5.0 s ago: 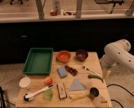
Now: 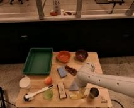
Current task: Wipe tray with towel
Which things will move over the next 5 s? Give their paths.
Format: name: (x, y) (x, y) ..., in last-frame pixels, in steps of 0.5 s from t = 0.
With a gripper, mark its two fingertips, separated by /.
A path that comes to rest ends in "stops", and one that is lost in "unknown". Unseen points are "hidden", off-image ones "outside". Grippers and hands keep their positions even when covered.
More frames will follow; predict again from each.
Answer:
grey-blue folded towel: (77, 86) (77, 86) (77, 86) (77, 86) (77, 86) (77, 86) (77, 86) (76, 84) (76, 83) (75, 81) (75, 79)
robot's right gripper: (81, 95)/(75, 80) (82, 96)/(76, 81) (82, 96)/(76, 82) (82, 95)/(76, 81) (81, 93)/(75, 79) (80, 92)/(75, 80) (77, 88)/(76, 84) (77, 86)/(77, 85) (77, 85)/(77, 85) (78, 83)/(77, 82) (75, 80)/(75, 79)

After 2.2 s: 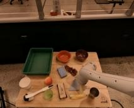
grey-blue folded towel: (77, 86) (77, 87) (77, 85) (76, 83) (75, 82) (75, 80) (73, 79) (70, 77) (67, 76) (64, 74) (61, 73)
robot's right gripper: (81, 93)/(75, 79) (78, 90)/(75, 82) (77, 87)/(77, 86) (77, 86)/(77, 86) (78, 84)/(77, 83) (76, 81)/(75, 80) (73, 78)/(73, 77) (71, 75)/(71, 75) (67, 73)/(66, 72) (63, 70)/(62, 69) (60, 68)/(60, 67)

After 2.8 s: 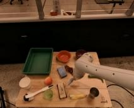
grey-blue folded towel: (75, 79) (71, 78) (68, 76) (65, 75) (62, 73) (59, 72) (56, 70) (53, 69) (50, 67) (47, 65) (44, 64)
robot's right gripper: (75, 80)/(75, 79) (71, 76)/(71, 76) (67, 74)/(67, 73) (64, 71)/(63, 70) (62, 69)/(61, 68) (59, 67)/(59, 67) (55, 66)/(55, 66) (52, 65)/(51, 64) (49, 64)/(49, 64) (47, 64)/(46, 63) (45, 64)/(44, 63)

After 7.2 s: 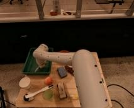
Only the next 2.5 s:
grey-blue folded towel: (40, 67) (40, 68) (41, 65) (38, 65) (35, 68) (41, 68)
robot's right gripper: (40, 68)/(40, 68) (40, 69)/(40, 68) (42, 66)/(42, 65) (40, 65)/(39, 64) (35, 69)/(35, 68) (42, 69)/(41, 68)

